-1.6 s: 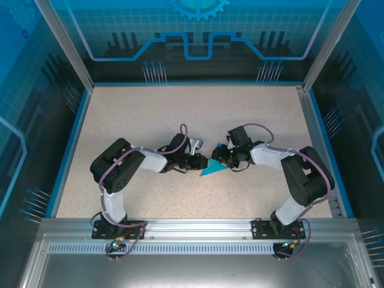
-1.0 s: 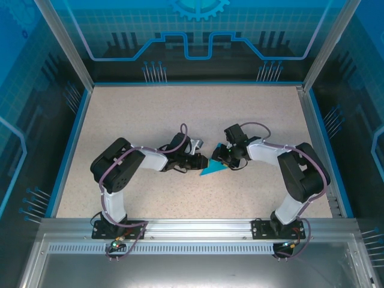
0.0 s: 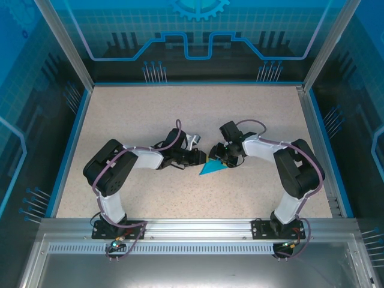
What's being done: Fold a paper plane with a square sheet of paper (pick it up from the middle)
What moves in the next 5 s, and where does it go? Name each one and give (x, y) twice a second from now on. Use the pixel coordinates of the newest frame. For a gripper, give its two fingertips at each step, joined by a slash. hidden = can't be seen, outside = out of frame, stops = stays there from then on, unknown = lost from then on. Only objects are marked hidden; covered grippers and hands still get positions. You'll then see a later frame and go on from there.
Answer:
robot's right gripper: (212, 158)/(222, 163) (212, 158)/(222, 163) (213, 159)/(222, 164) (212, 158)/(222, 163) (214, 159)/(222, 163) (216, 160)/(222, 164) (216, 161)/(222, 164) (217, 161)/(222, 164) (219, 154)/(224, 157) (217, 158)/(218, 158) (216, 159)/(217, 160)

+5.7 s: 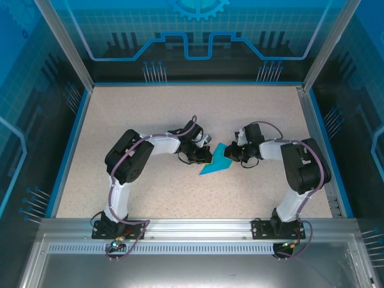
robot's right gripper: (224, 155)/(225, 155) (230, 148)/(231, 148) (218, 155)/(219, 155) (225, 151)/(226, 152) (227, 149)/(228, 150) (234, 145)/(235, 146) (222, 148)/(224, 149) (216, 157)/(217, 157) (216, 157)/(217, 157) (215, 156)/(216, 157) (217, 159)/(218, 160)

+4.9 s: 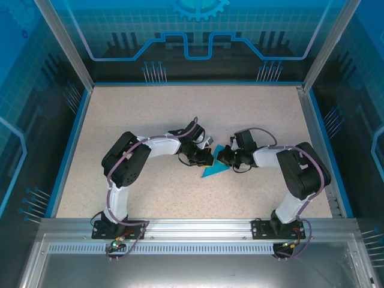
robot's left gripper: (212, 166)/(213, 166) (213, 166)/(213, 166) (212, 168)/(212, 168) (211, 168)/(211, 168) (211, 169)/(212, 169) (209, 174)/(210, 174) (203, 177)/(204, 177) (199, 180)/(200, 180) (205, 173)/(206, 173) (200, 179)/(200, 179) (201, 173)/(201, 173)

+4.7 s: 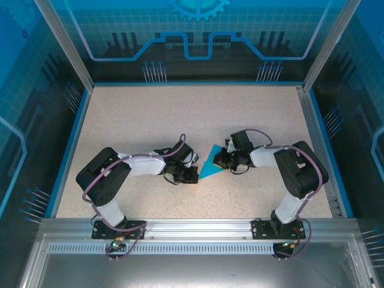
robot's left gripper: (196, 182)/(197, 182) (206, 169)/(206, 169) (203, 175)/(203, 175) (203, 175)/(203, 175) (204, 173)/(204, 173) (205, 175)/(205, 175) (204, 176)/(204, 176) (204, 176)/(204, 176) (204, 176)/(204, 176) (204, 165)/(210, 165) (183, 149)/(200, 148)
robot's right gripper: (214, 163)/(214, 163) (213, 163)/(214, 163) (215, 161)/(216, 162) (209, 164)/(210, 164) (208, 168)/(209, 168) (208, 168)/(209, 168) (212, 165)/(212, 165) (221, 155)/(222, 155) (233, 144)/(234, 145) (230, 146)/(237, 152) (215, 157)/(223, 162)

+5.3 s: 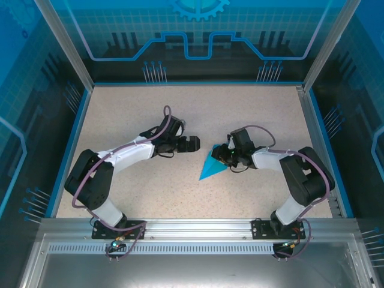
folded blue paper: (215, 161) (211, 147) (206, 134) (205, 133) (205, 132) (197, 132) (179, 133) (176, 137) (184, 144) stops
robot's left gripper: (178, 146)/(196, 145) (175, 146)/(191, 140) (191, 140)/(200, 132) (197, 143)/(203, 135) (199, 139)/(201, 137) (196, 141)/(197, 140) (178, 138)/(180, 138) (169, 143)/(171, 145) (179, 146)/(193, 150) (154, 147)/(171, 138) (146, 153)/(160, 140)
robot's right gripper: (212, 155)/(217, 159) (210, 150)/(211, 151) (206, 129)/(206, 130) (203, 122)/(203, 123) (202, 125)/(202, 126) (205, 126)/(209, 132) (221, 135)/(235, 142) (226, 142)/(241, 151) (229, 145)/(244, 154) (189, 147)/(205, 149) (171, 155)/(185, 155)

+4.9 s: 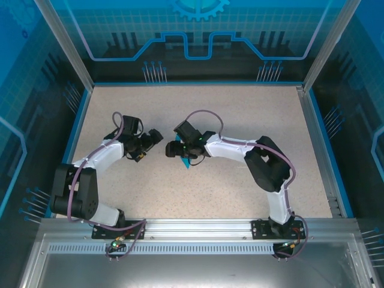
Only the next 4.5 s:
folded blue paper: (185, 145) (191, 149) (197, 153) (202, 155) stops
robot's left gripper: (145, 153)/(160, 140) (148, 154)/(162, 140) (154, 154)/(167, 141) (163, 154)/(176, 143) (175, 158)/(185, 150) (184, 160)/(192, 153) (189, 159)/(196, 153) (190, 160)/(198, 154) (193, 159)/(199, 154) (196, 156)/(196, 156)
robot's right gripper: (169, 153)/(184, 154) (179, 162)/(192, 160) (196, 165)/(209, 161) (194, 159)/(208, 160) (198, 161)/(211, 163) (200, 158)/(210, 162) (201, 157)/(210, 162) (201, 157)/(210, 162) (201, 157)/(210, 162) (205, 158)/(215, 159)

